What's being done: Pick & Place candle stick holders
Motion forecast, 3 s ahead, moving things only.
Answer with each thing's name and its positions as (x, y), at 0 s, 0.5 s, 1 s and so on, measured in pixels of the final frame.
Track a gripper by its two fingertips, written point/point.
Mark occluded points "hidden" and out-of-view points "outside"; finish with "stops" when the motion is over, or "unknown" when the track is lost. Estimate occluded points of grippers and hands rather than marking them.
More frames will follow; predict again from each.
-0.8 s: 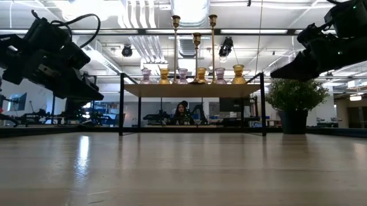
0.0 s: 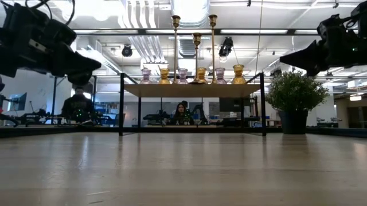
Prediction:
robot's left gripper: (99, 69)/(97, 68) (92, 52)/(90, 51) (89, 44)/(87, 43) stops

